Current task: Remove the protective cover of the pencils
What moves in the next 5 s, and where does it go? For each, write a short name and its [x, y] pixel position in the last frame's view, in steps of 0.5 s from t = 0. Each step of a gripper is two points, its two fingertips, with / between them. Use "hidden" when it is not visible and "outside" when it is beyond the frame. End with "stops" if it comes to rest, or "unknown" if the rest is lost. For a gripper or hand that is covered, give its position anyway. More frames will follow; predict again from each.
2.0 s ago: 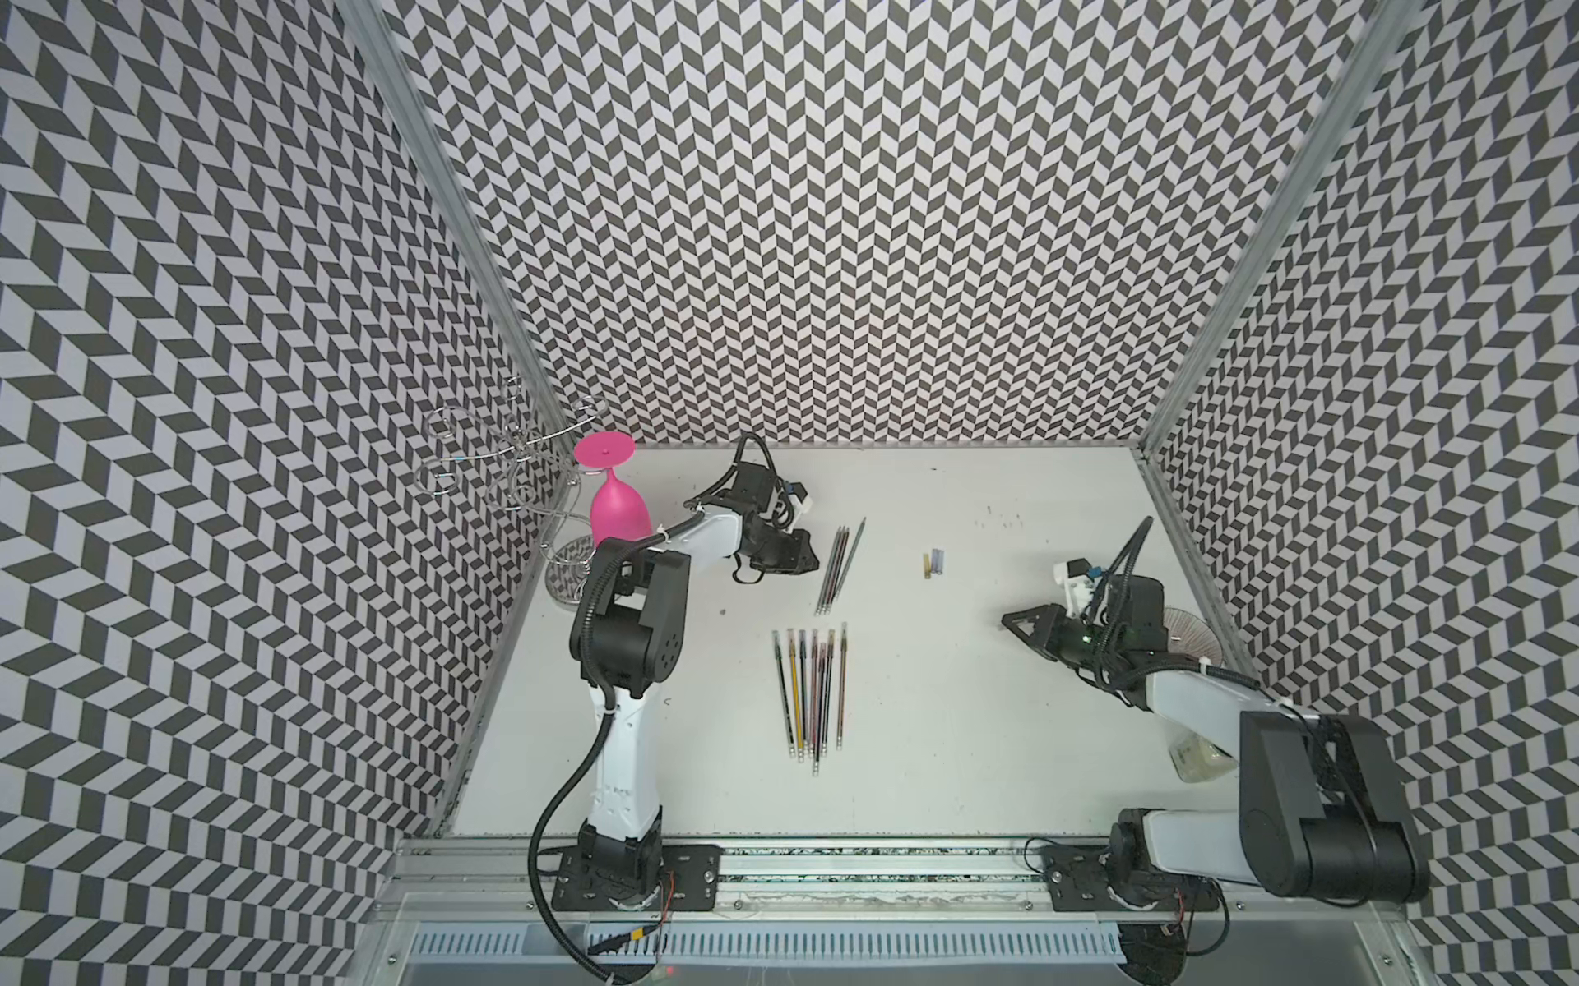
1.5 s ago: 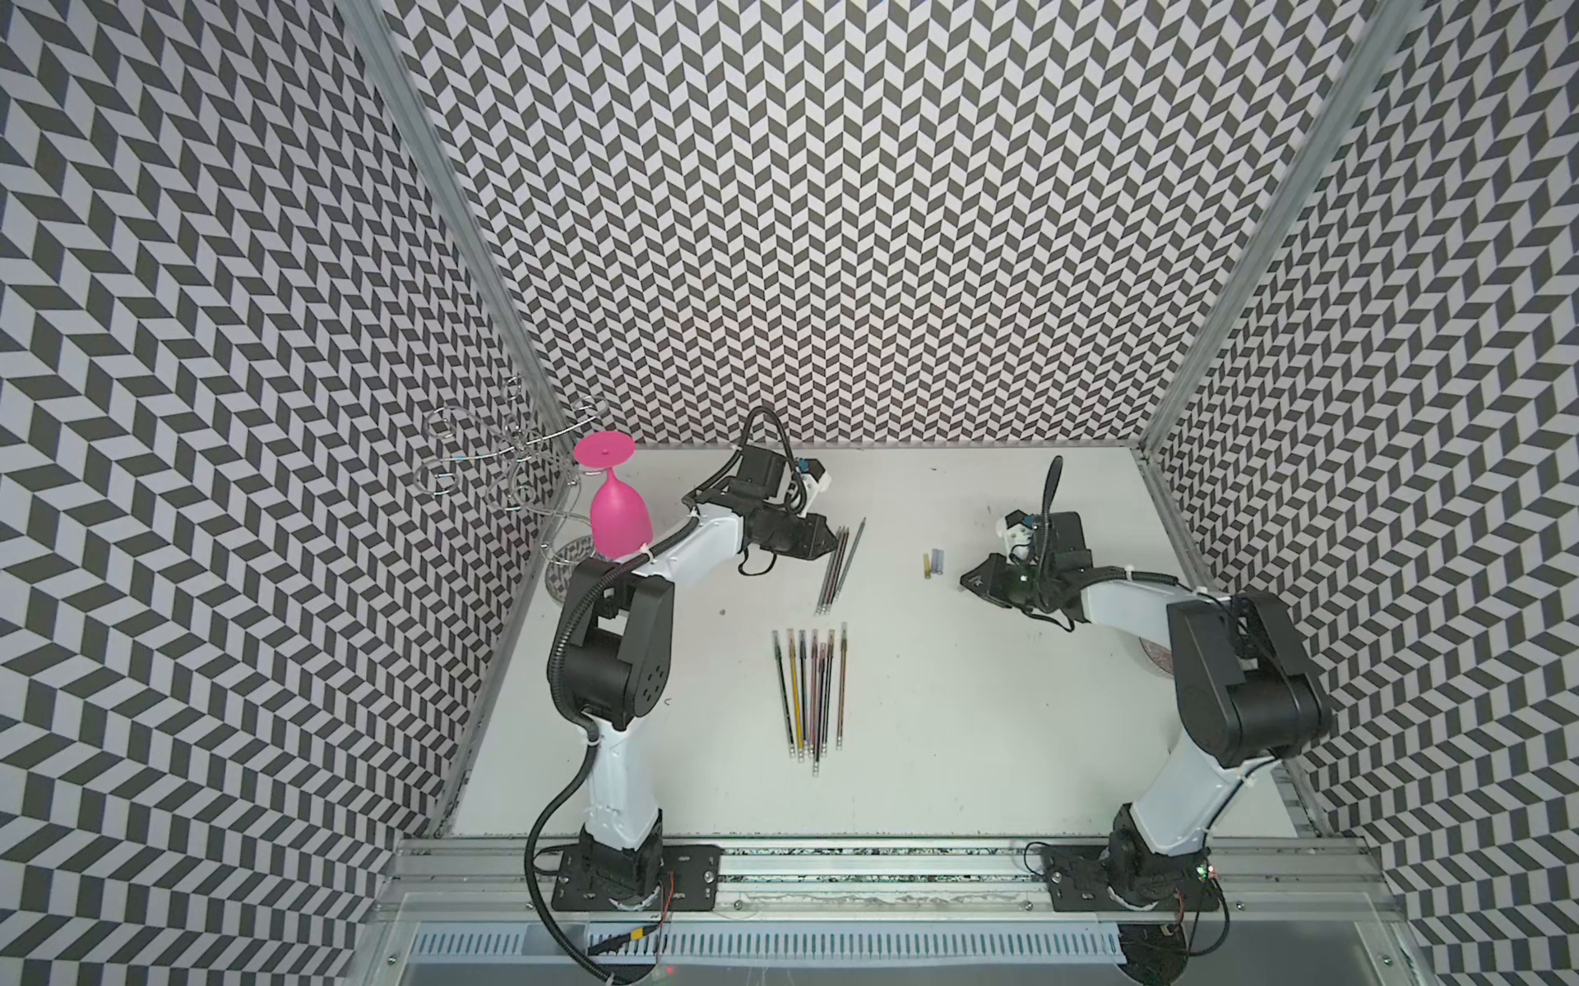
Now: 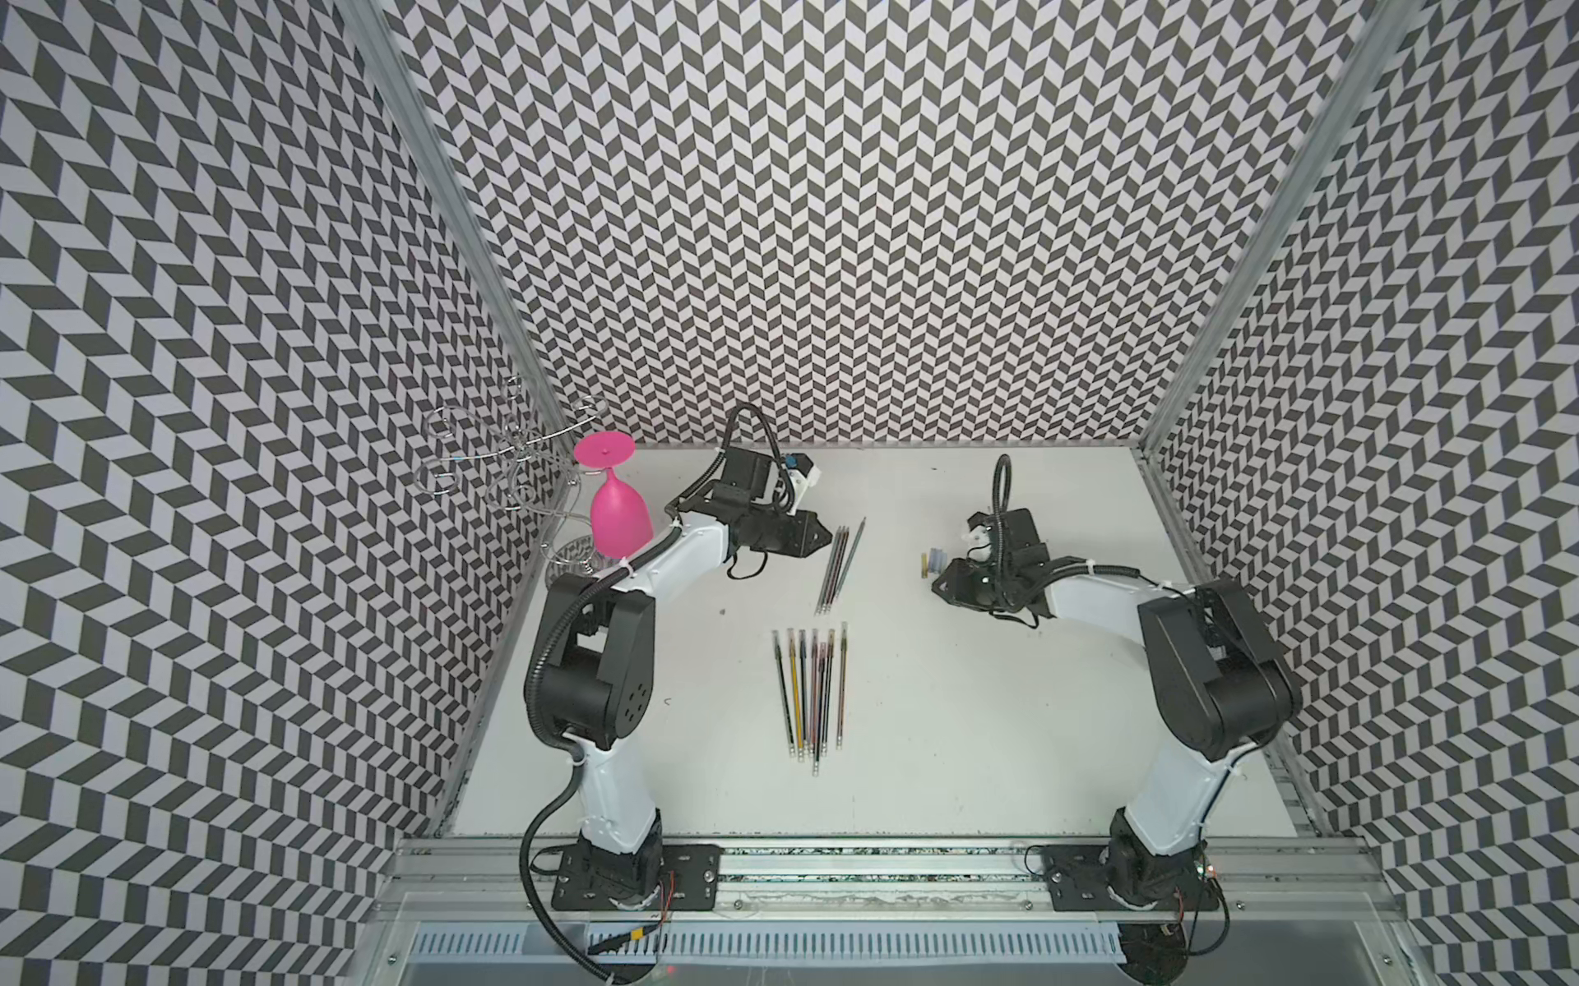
red pencil: [841, 688] [841, 688] [841, 688] [858, 685] [917, 671] [952, 622] [945, 588] [943, 574] [928, 547] [906, 568] [901, 602]
translucent pencil cap: [844, 631] hidden hidden hidden hidden [962, 557] [962, 529] [975, 519] [961, 501] [942, 533] [943, 572]
robot's left gripper: [825, 536]/[830, 537] [790, 494]/[795, 494] [789, 492]/[795, 493] [788, 491]/[794, 491] [795, 496]/[802, 497] [901, 548]/[907, 554] [947, 594]/[953, 604] [941, 590]/[943, 593] [934, 589]/[935, 591] [880, 586]/[883, 588] [890, 615]/[892, 617]
robot's right gripper: [931, 587]/[943, 590] [854, 633]/[872, 631] [844, 630]/[861, 629] [842, 635]/[855, 634] [901, 634]/[906, 634] [965, 544]/[968, 545] [960, 521]/[962, 521] [972, 517]/[974, 518] [979, 523]/[988, 526] [954, 554]/[965, 555] [943, 589]/[950, 593]

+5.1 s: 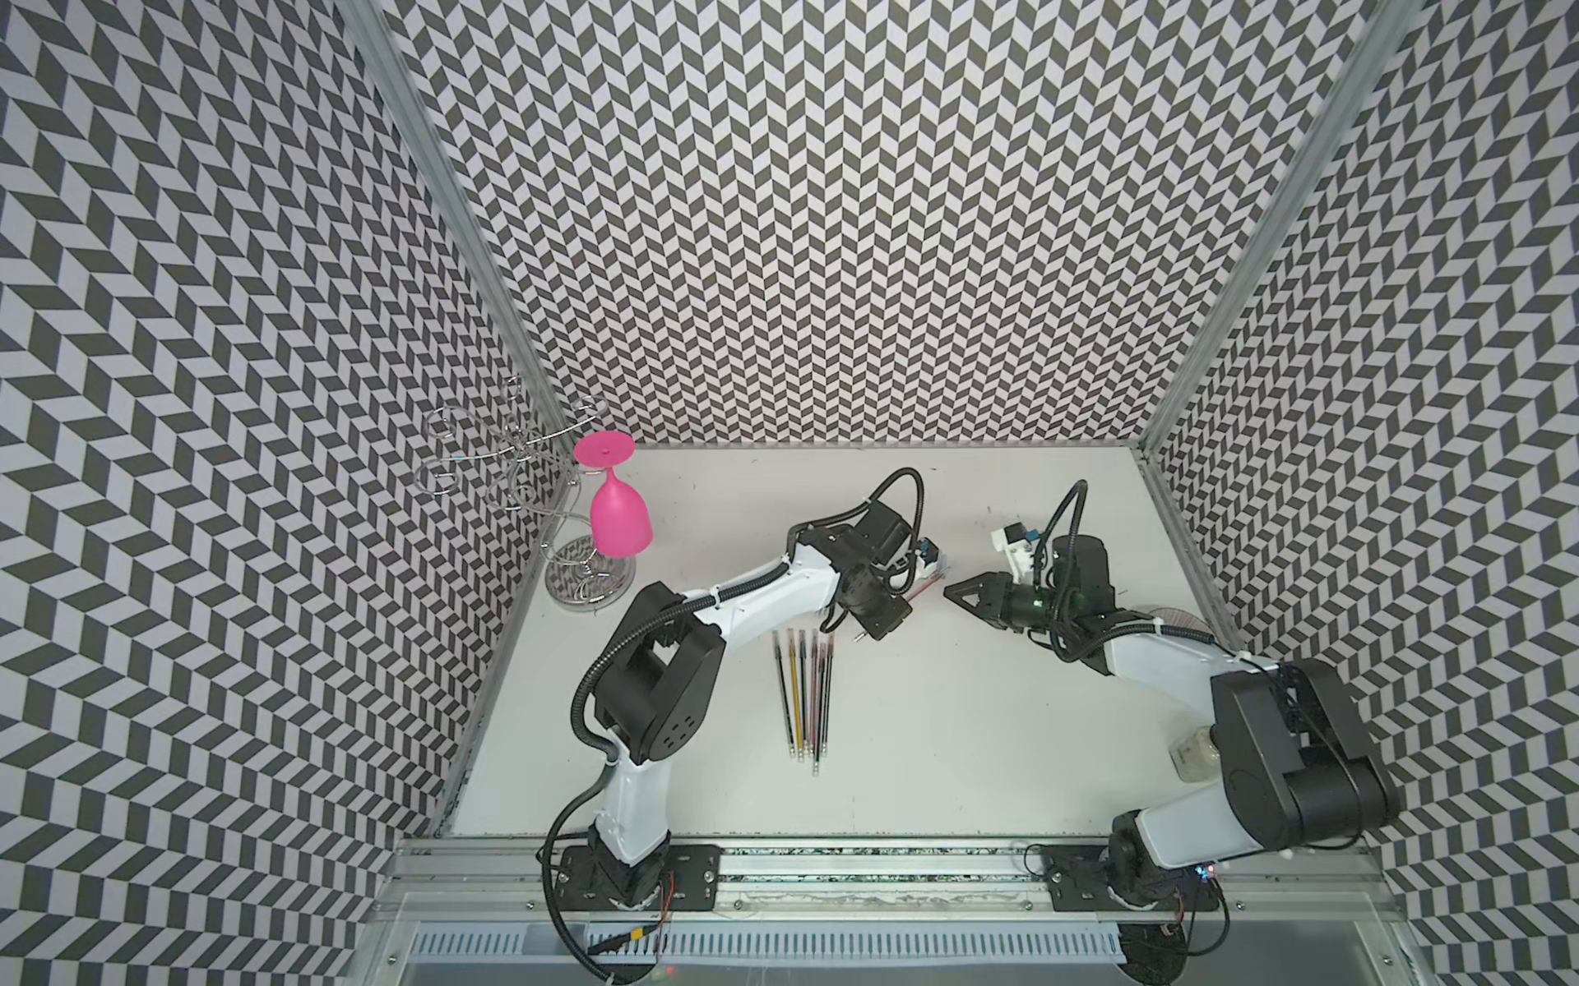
red pencil: [903, 606] [909, 616] [914, 619] [924, 618] [934, 617] [915, 617] [807, 519] [809, 544] [812, 553] [816, 563] [821, 568]
translucent pencil cap: [945, 577] [951, 590] [957, 591] [969, 588] [985, 582] [1025, 523] [1009, 569] [1009, 569] [1009, 569] [1009, 569] [986, 583]
robot's left gripper: [892, 617]/[894, 619] [900, 627]/[902, 630] [904, 629]/[905, 632] [914, 624]/[916, 627] [924, 623]/[926, 626] [903, 632]/[905, 635] [807, 534]/[809, 534] [811, 564]/[814, 565] [815, 568]/[818, 569] stops
robot's right gripper: [946, 590]/[952, 595] [944, 589]/[950, 595] [949, 584]/[951, 586] [968, 582]/[968, 585] [982, 581]/[982, 584] [1024, 518]/[1026, 521] [1010, 570]/[1012, 572] stops

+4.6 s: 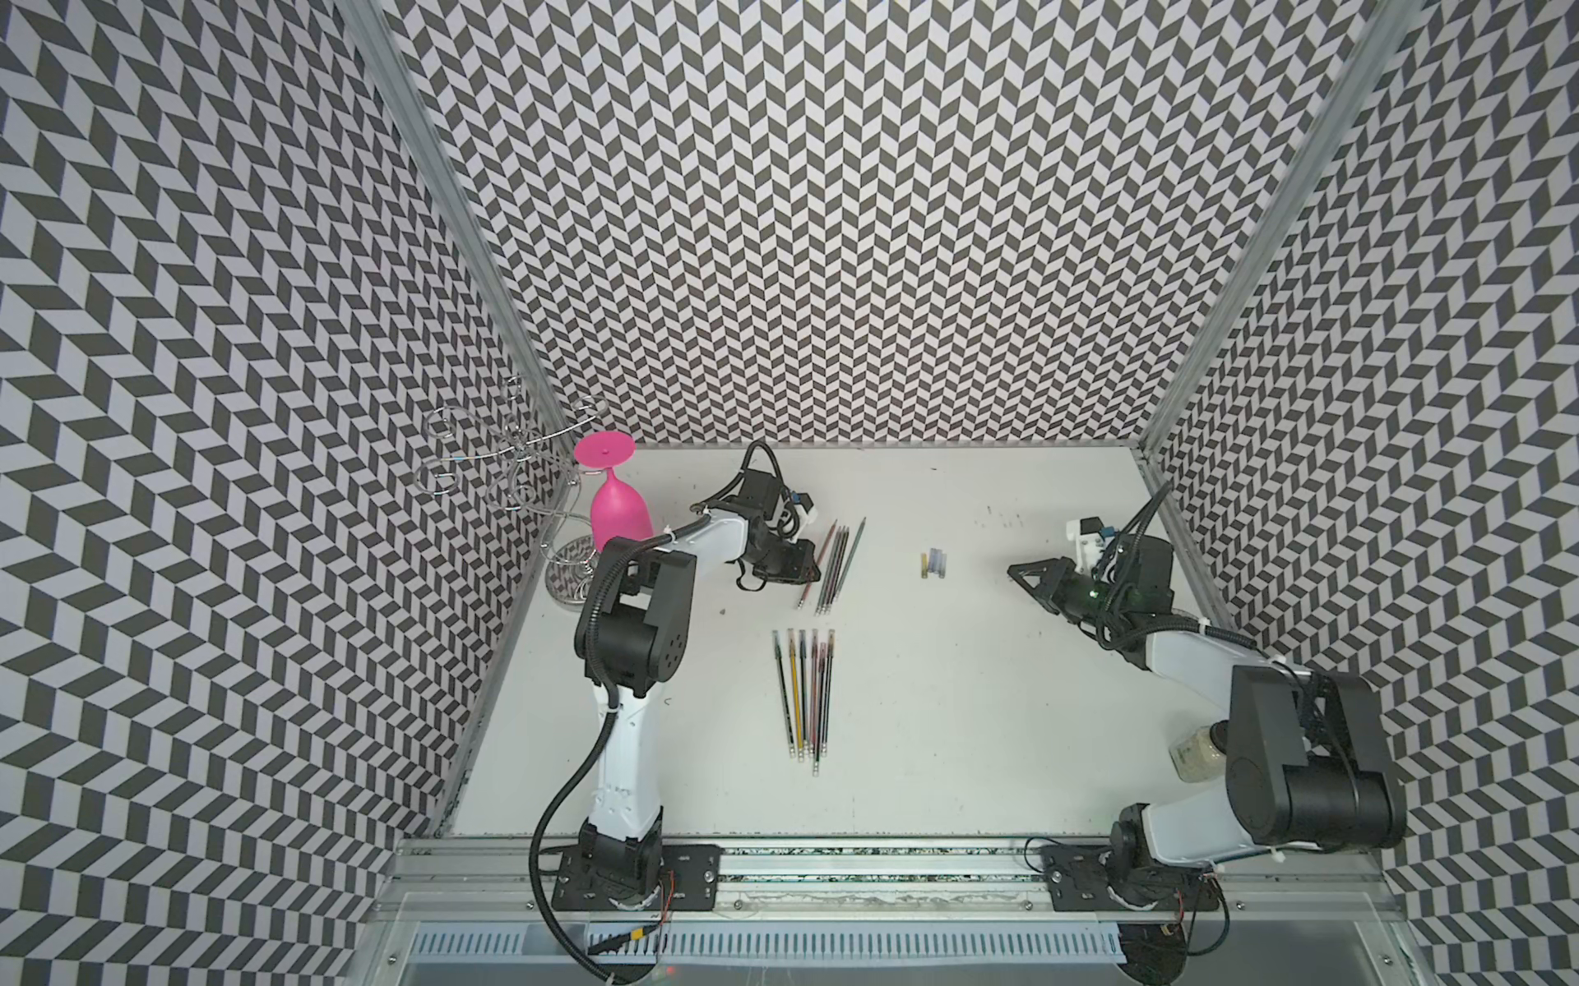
black pencil: [829, 690] [829, 690] [829, 690] [829, 690] [829, 690] [829, 690] [829, 690] [829, 690] [831, 691] [836, 692] [862, 689]
translucent pencil cap: [1009, 569] [983, 585] [963, 586] [956, 580] stops
robot's left gripper: [816, 576]/[821, 577] [819, 573]/[824, 574] [834, 540]/[839, 541] [836, 542]/[841, 543] [840, 545]/[844, 545] [840, 545]/[844, 545] [825, 516]/[829, 517] stops
robot's right gripper: [1010, 570]/[1012, 572] [1004, 577]/[1007, 580] [960, 585]/[965, 588] [960, 573]/[966, 576] [956, 567]/[965, 572] [949, 579]/[958, 583] [863, 639]/[876, 638] [829, 641]/[846, 640] [827, 647]/[844, 646] [830, 645]/[845, 644] [841, 645]/[850, 644]

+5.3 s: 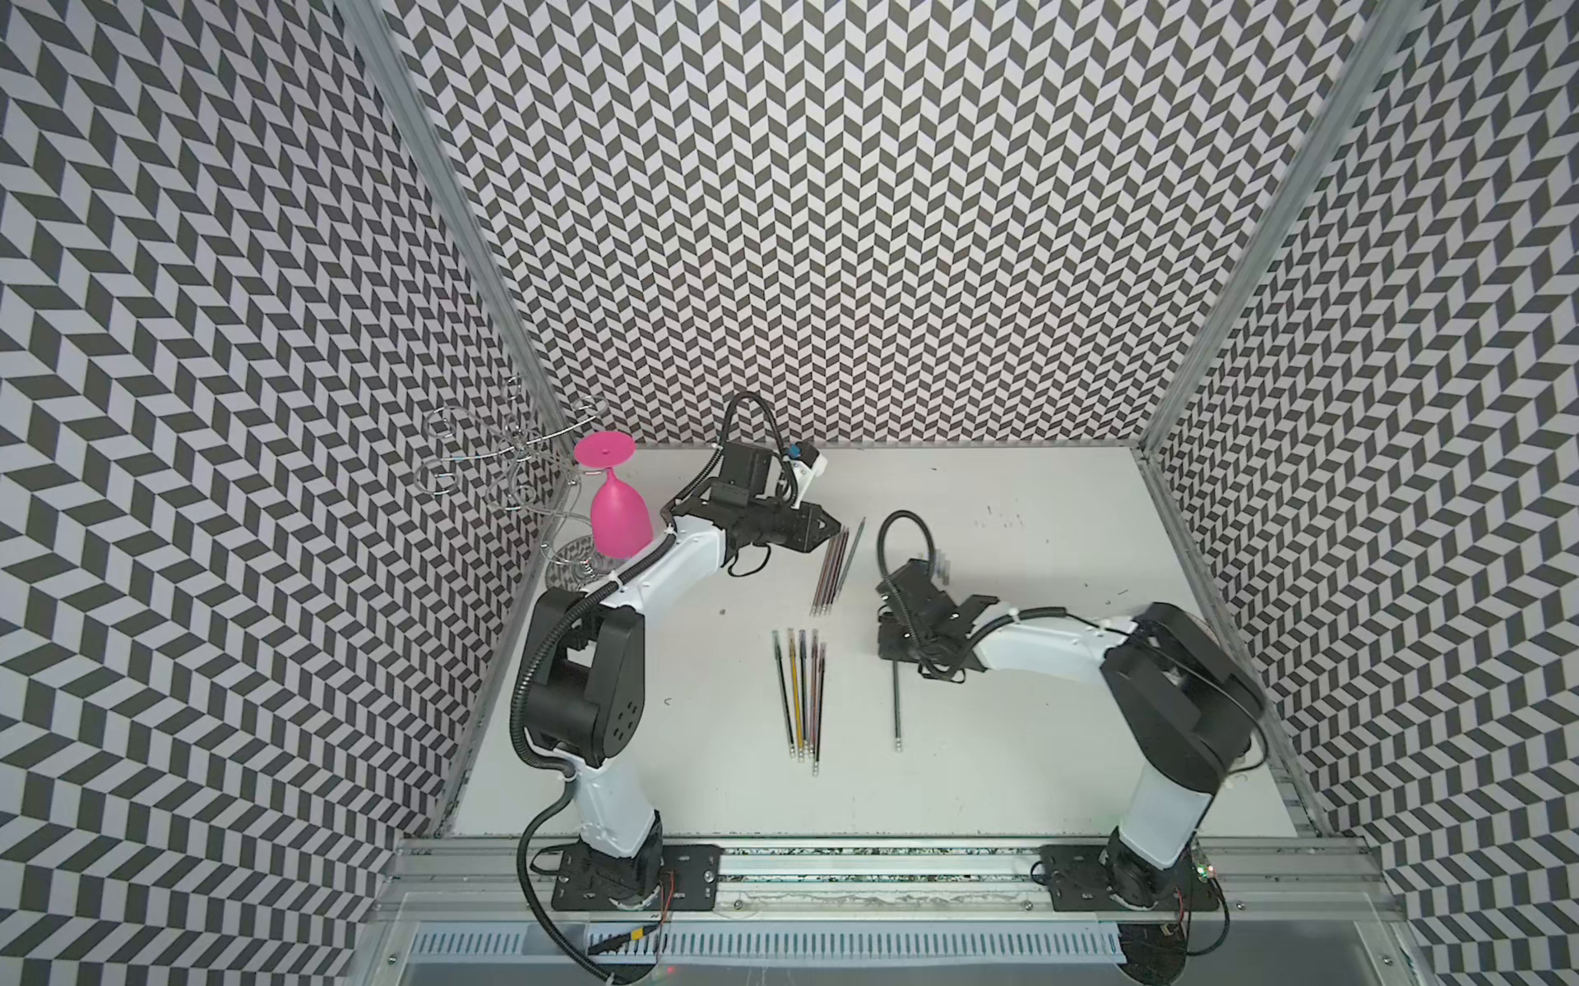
black pencil: [896, 683] [939, 644] [962, 613] [968, 599] [974, 595] [966, 597] [958, 598] [941, 594] [917, 585] [906, 585] [913, 598]
translucent yellowish pencil cap: hidden hidden [983, 553] [994, 539] [1006, 538] [1004, 547] [1002, 556] [986, 558] [960, 554] [948, 559] [956, 577]
robot's left gripper: [835, 526]/[841, 527] [935, 597]/[943, 605] [947, 607]/[955, 615] [951, 615]/[958, 623] [951, 614]/[958, 622] [949, 618]/[956, 626] [949, 620]/[955, 625] [947, 620]/[948, 621] [897, 585]/[899, 587] [892, 612]/[894, 615] [899, 619]/[900, 621]
robot's right gripper: [893, 636]/[898, 637] [979, 564]/[983, 566] [976, 555]/[979, 556] [980, 543]/[982, 543] [1014, 556]/[1017, 559] [1013, 565]/[1015, 568] [1006, 556]/[1007, 559] [1001, 557]/[1003, 561] [1015, 524]/[1034, 539] [963, 590]/[970, 597] [960, 592]/[961, 599]

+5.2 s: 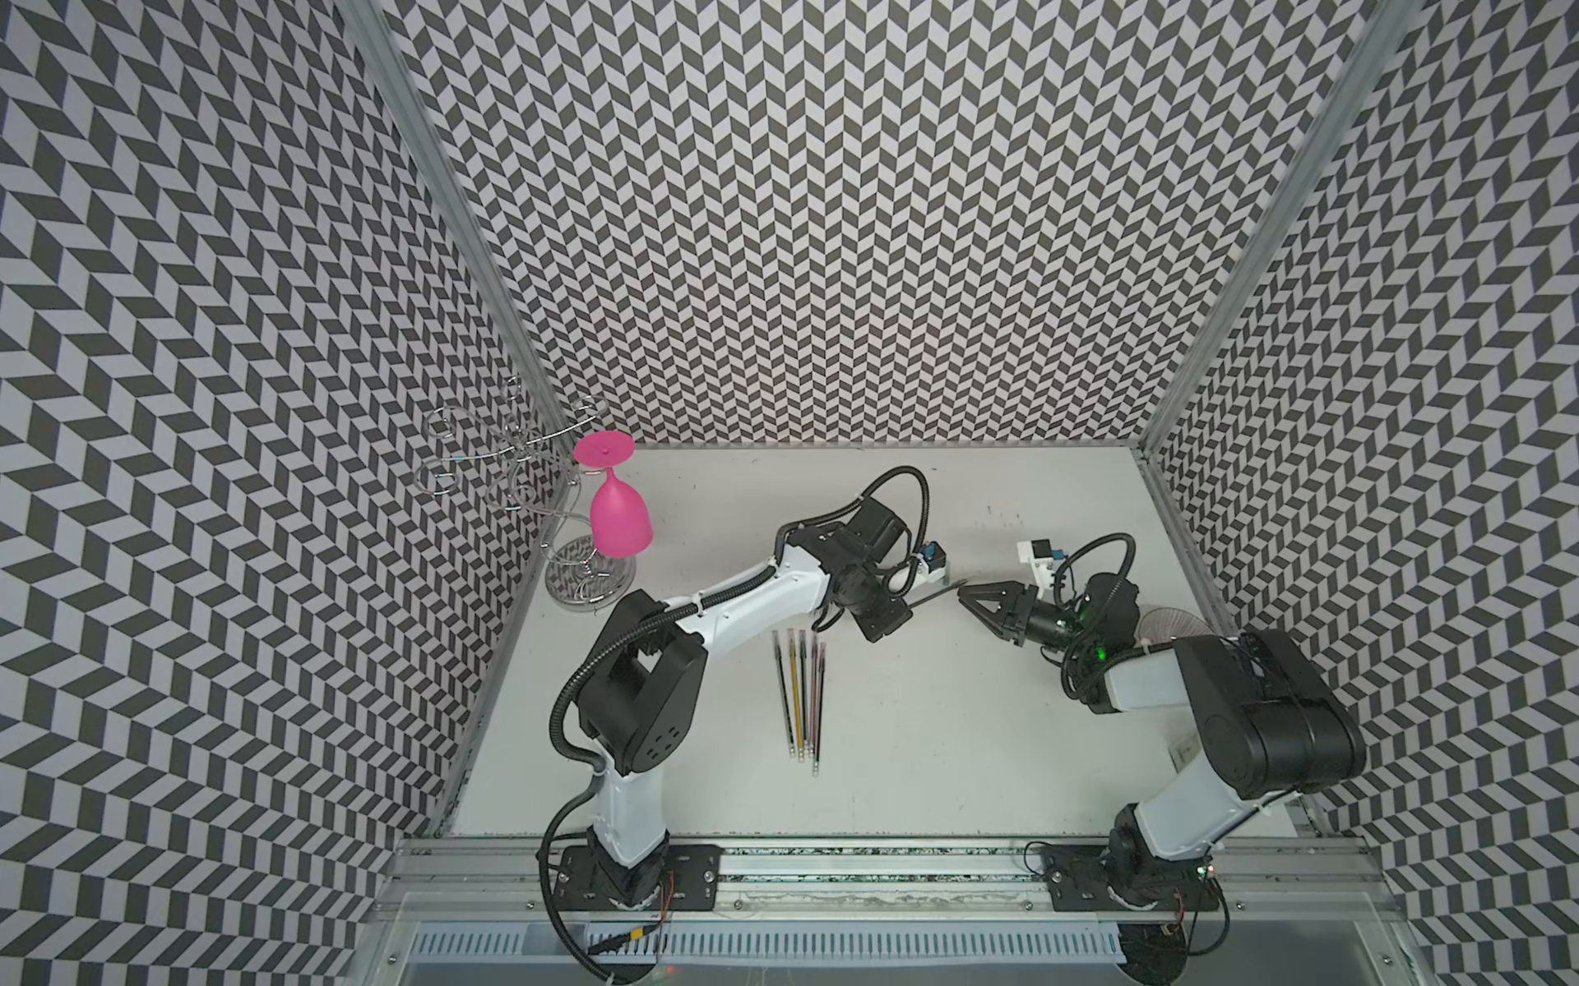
black pencil: [915, 604] [920, 606] [920, 606] [926, 597] [931, 586] [935, 586] [931, 595] [902, 593] [834, 569] [802, 560] [807, 563]
translucent yellowish pencil cap: [960, 584] [965, 587] [965, 587] [970, 576] [976, 564] [979, 562] [1024, 544] [1037, 520] [1003, 542] [987, 552] [987, 552]
robot's left gripper: [899, 619]/[901, 622] [903, 623]/[904, 625] [902, 622]/[904, 625] [905, 614]/[907, 617] [911, 604]/[913, 606] [913, 605]/[915, 607] [917, 608]/[918, 610] [887, 595]/[888, 597] [806, 556]/[809, 556] [805, 577]/[807, 577] [805, 580]/[808, 580]
robot's right gripper: [960, 590]/[961, 597] [960, 583]/[960, 589] [961, 581]/[960, 584] [965, 571]/[965, 573] [974, 557]/[975, 560] [976, 559]/[977, 562] [999, 553]/[999, 556] [1031, 516]/[1033, 519] [989, 545]/[992, 548] stops

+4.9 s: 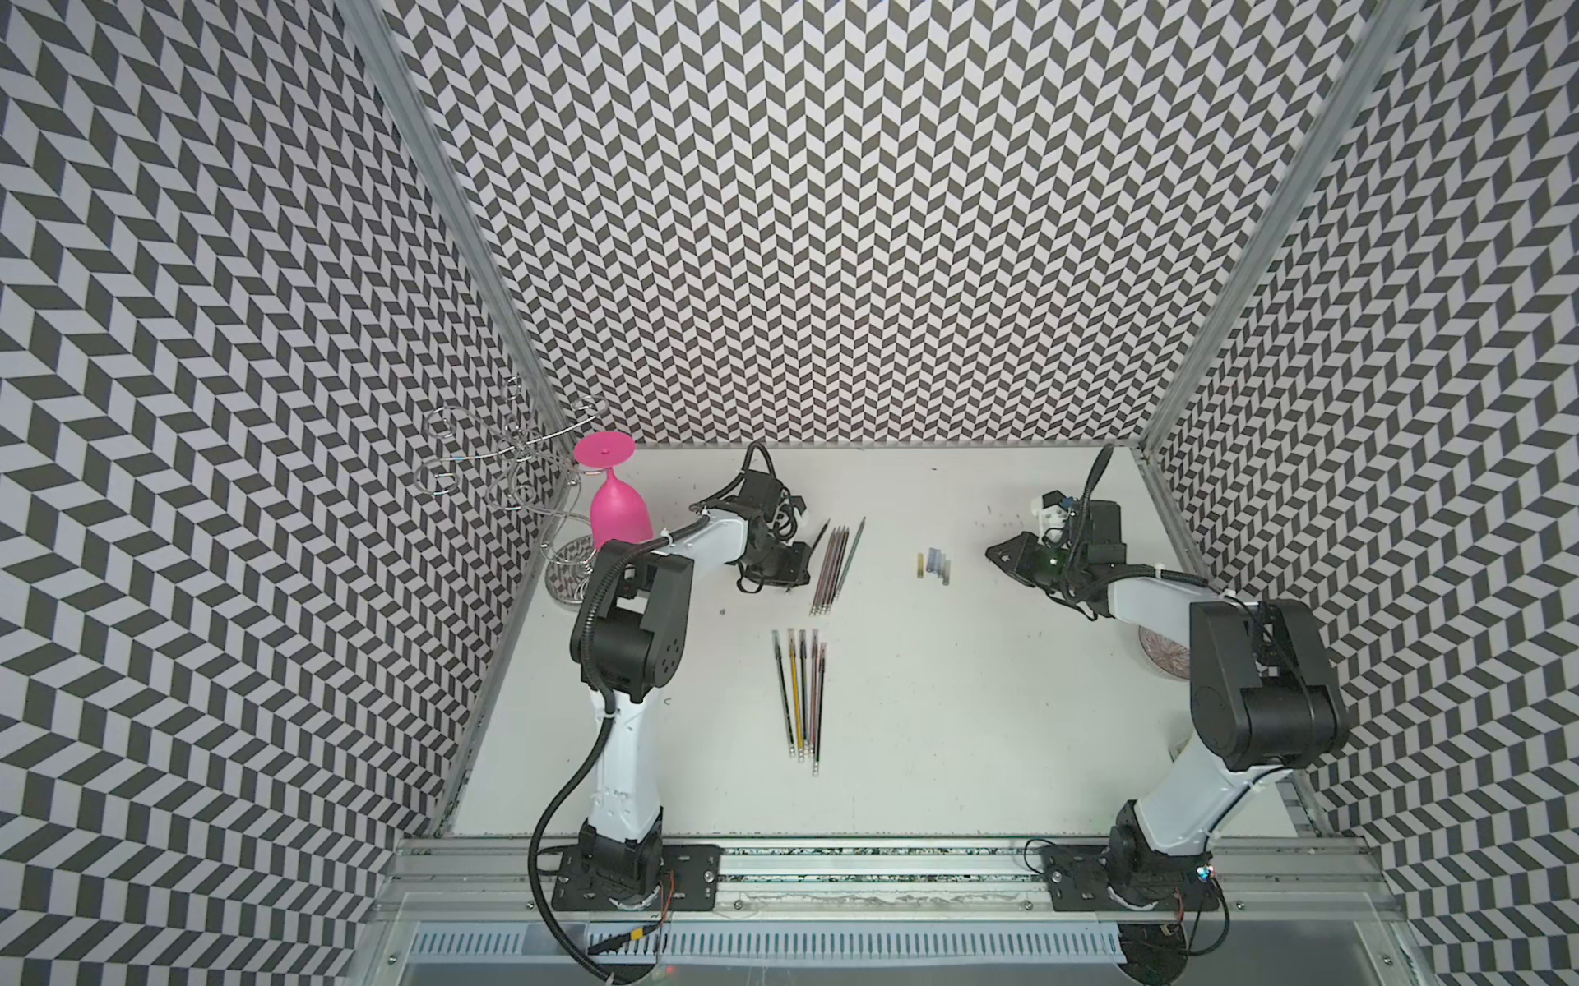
translucent yellowish pencil cap: [987, 552] [987, 552] [973, 560] [963, 572] [956, 575] [955, 573] hidden [952, 569] stops
robot's left gripper: [805, 580]/[808, 580] [808, 581]/[815, 581] [815, 571]/[822, 572] [830, 537]/[836, 538] [830, 537]/[836, 539] [830, 537]/[836, 539] [826, 532]/[832, 534] [795, 498]/[802, 500] stops
robot's right gripper: [988, 552]/[992, 554] [990, 551]/[994, 554] [977, 559]/[981, 561] [960, 576]/[964, 577] [956, 575]/[965, 579] [954, 574]/[964, 578] [921, 583]/[932, 584] [829, 660]/[845, 658] stops

